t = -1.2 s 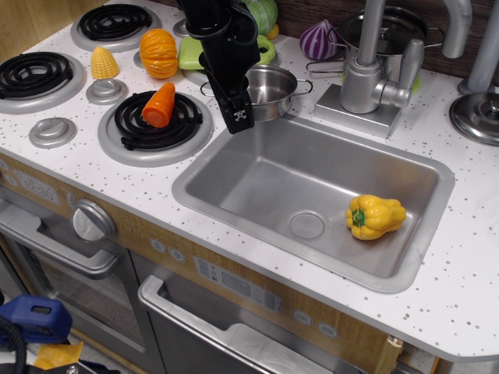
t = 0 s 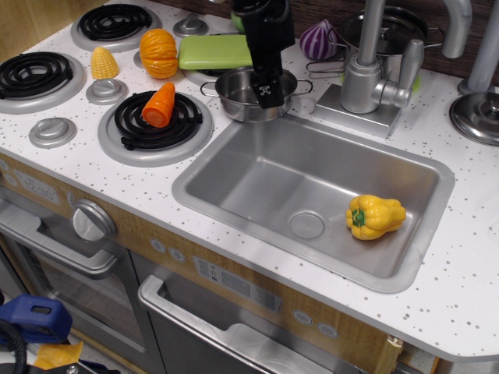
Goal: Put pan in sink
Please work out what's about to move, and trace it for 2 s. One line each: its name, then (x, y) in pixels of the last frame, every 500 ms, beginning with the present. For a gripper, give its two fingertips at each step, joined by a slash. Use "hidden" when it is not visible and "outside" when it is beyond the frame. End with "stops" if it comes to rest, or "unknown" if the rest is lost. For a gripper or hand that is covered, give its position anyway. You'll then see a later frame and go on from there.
small two-handled steel pan: (256, 93) (256, 94) (256, 94) (253, 109) (256, 144)
black robot gripper: (272, 106)/(264, 86) (262, 122)/(260, 97) (252, 137)/(257, 108) (261, 148)/(257, 135) (281, 185)/(268, 173)

